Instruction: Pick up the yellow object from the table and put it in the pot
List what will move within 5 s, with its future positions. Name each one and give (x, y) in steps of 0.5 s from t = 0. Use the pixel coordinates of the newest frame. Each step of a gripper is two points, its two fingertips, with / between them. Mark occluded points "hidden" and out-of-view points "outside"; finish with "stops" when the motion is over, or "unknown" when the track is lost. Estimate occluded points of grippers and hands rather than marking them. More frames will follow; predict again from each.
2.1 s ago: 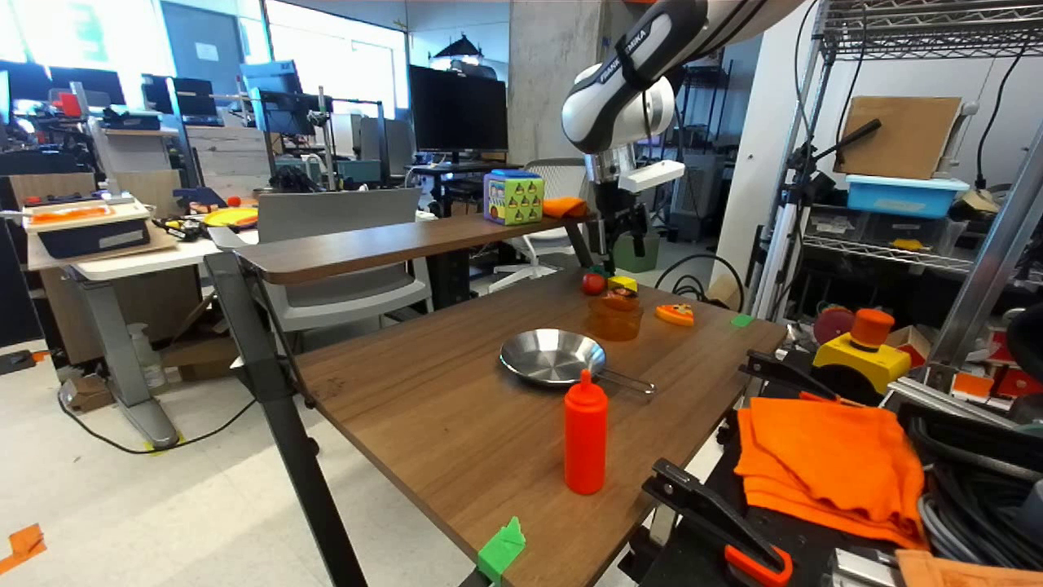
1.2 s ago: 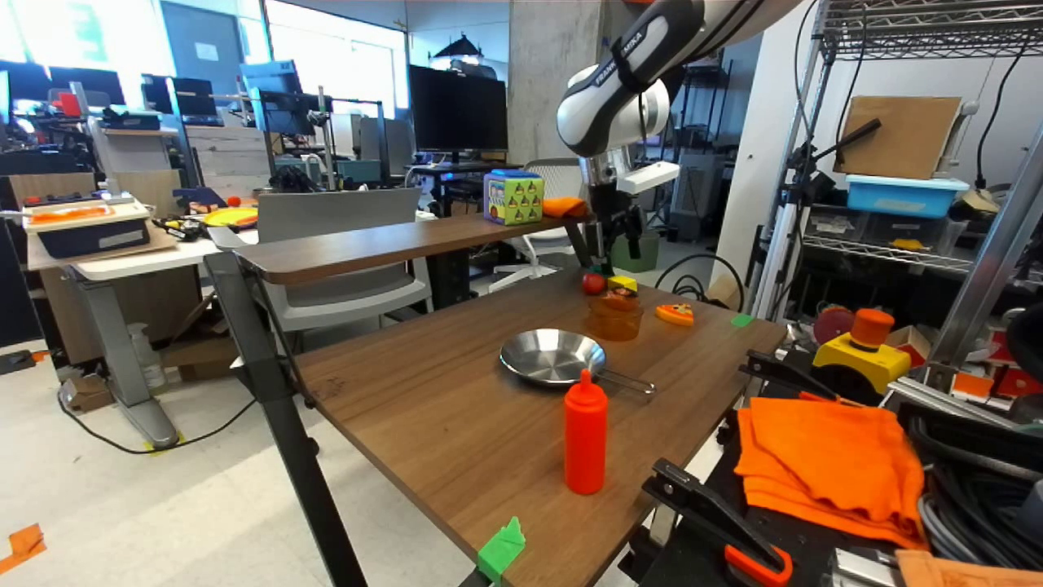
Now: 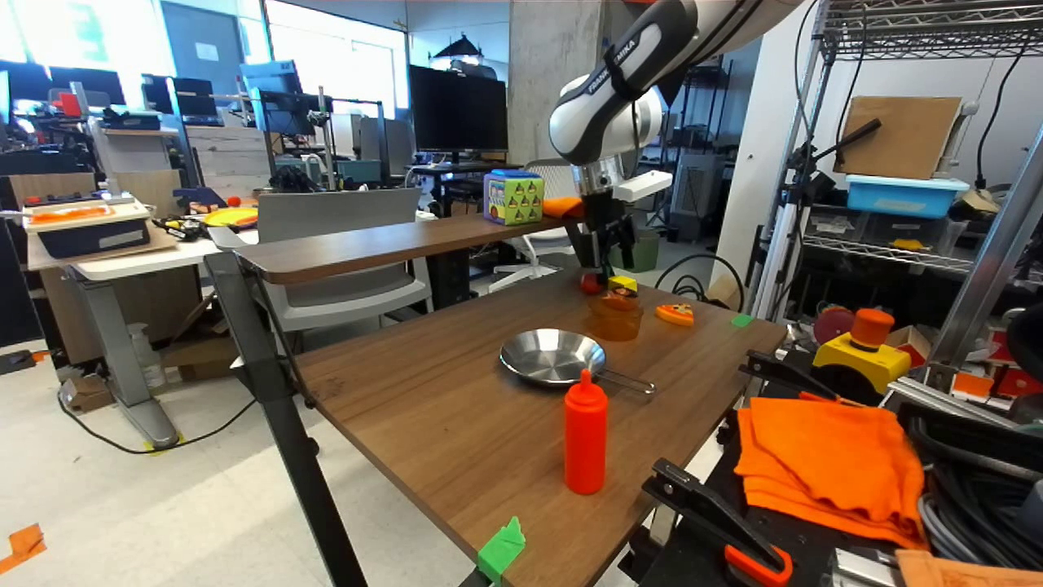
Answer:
yellow block: (623, 285) (623, 285) (623, 285) (623, 285) (624, 285) (624, 285) (622, 281) (614, 266) (605, 244) (608, 233) (616, 231)
gripper: (629, 268)/(606, 283) (633, 268)/(609, 283) (634, 268)/(610, 284) (635, 270)/(612, 285) (632, 280)/(620, 287) (632, 280)/(621, 287) (631, 276)/(619, 284) (622, 261)/(609, 268) (612, 236)/(598, 244) (615, 227)/(600, 236) (623, 225)/(608, 235)

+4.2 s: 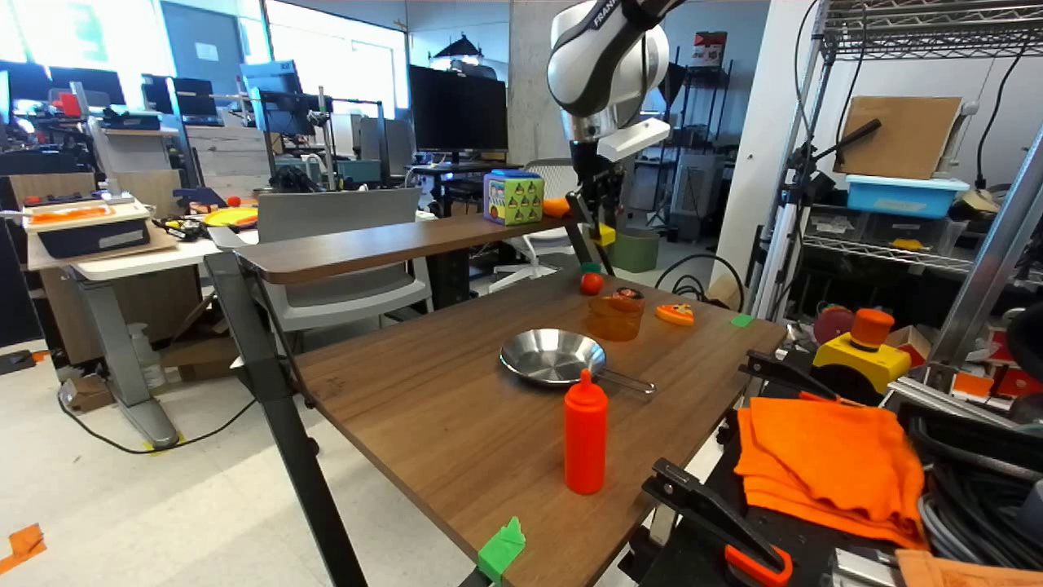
yellow block: (603, 235) (611, 232) (619, 230) (626, 228) (622, 230) (623, 236) (624, 234) (613, 225) (600, 221) stops
gripper: (611, 228)/(597, 237) (618, 228)/(603, 237) (626, 222)/(612, 234) (635, 222)/(620, 234) (628, 221)/(613, 232) (630, 230)/(617, 240) (639, 229)/(627, 239) (624, 217)/(614, 228) (606, 212)/(597, 225) stops

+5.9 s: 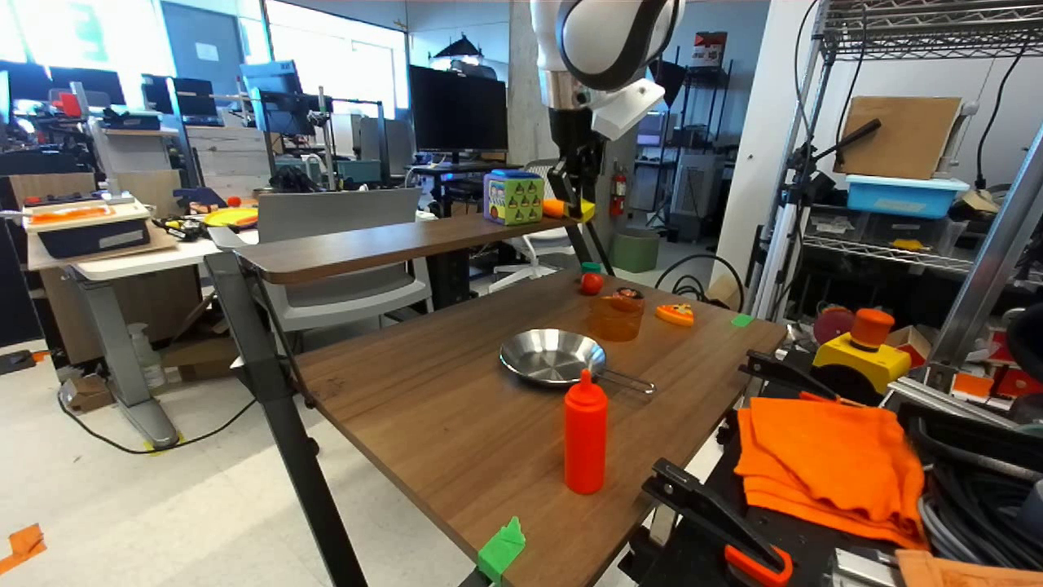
yellow block: (580, 210) (574, 213) (559, 212) (539, 210) (535, 208) (544, 206) (545, 204) (529, 194) (541, 190) (564, 196) (568, 203)
gripper: (589, 202)/(576, 215) (583, 205)/(570, 217) (568, 208)/(556, 220) (549, 208)/(537, 220) (532, 197)/(522, 207) (545, 200)/(536, 209) (556, 201)/(548, 210) (535, 188)/(529, 197) (545, 183)/(536, 191) (574, 191)/(560, 197) (578, 199)/(563, 207)

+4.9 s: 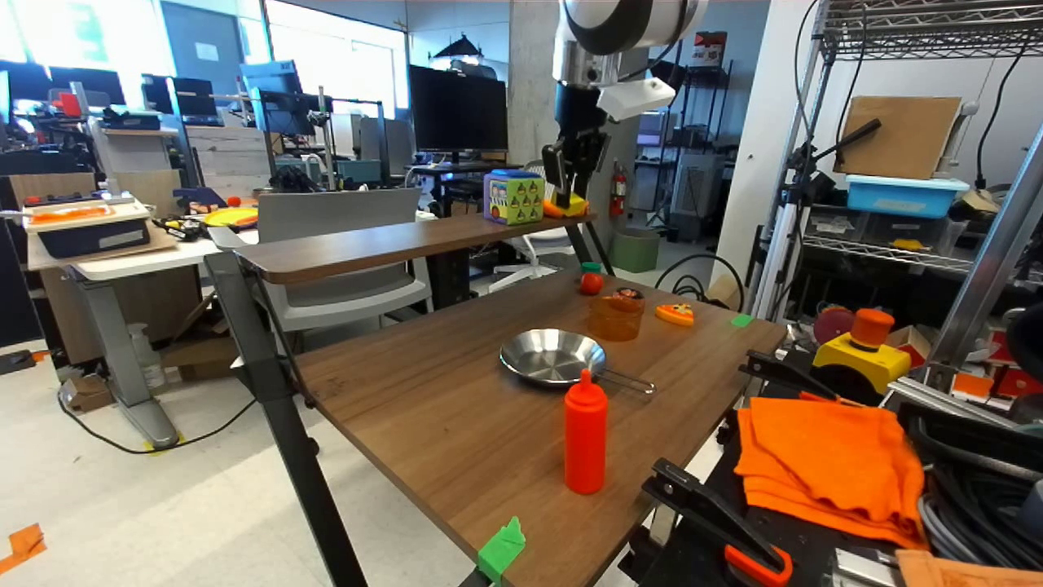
yellow block: (567, 202) (575, 211) (587, 216) (599, 220) (619, 236) (638, 253) (636, 249) (633, 244) stops
gripper: (578, 198)/(564, 206) (584, 205)/(569, 215) (601, 210)/(586, 221) (609, 215)/(594, 226) (629, 231)/(614, 242) (649, 247)/(635, 259) (646, 257)/(632, 267) (642, 244)/(628, 250) (644, 233)/(631, 238) stops

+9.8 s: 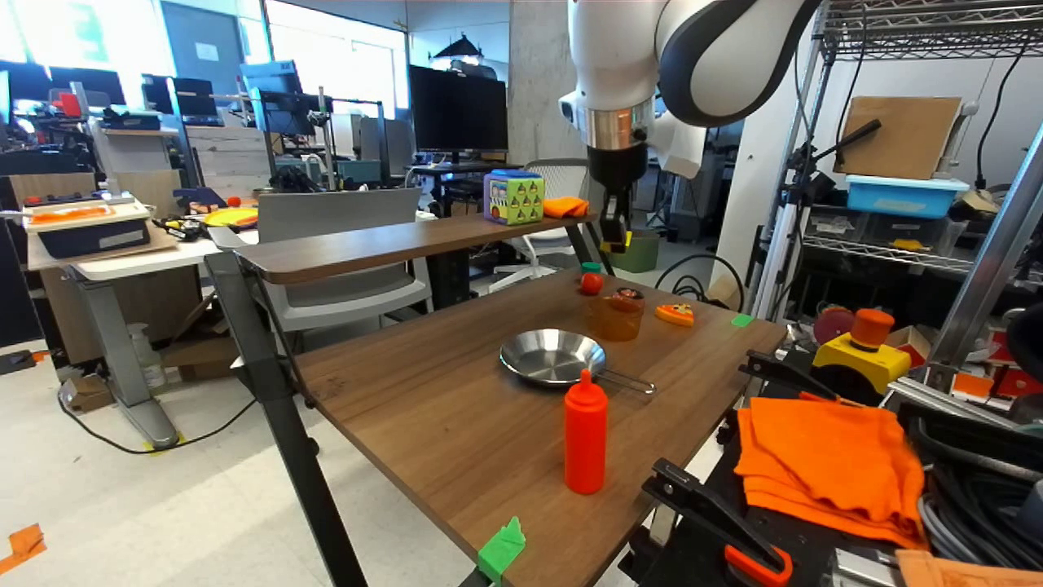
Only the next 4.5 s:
yellow block: (616, 241) (604, 250) (611, 257) (620, 263) (621, 293) (619, 317) stops
gripper: (622, 230)/(618, 249) (608, 239)/(607, 257) (615, 253)/(615, 269) (625, 257)/(624, 273) (633, 259)/(631, 274) (639, 247)/(633, 275) stops

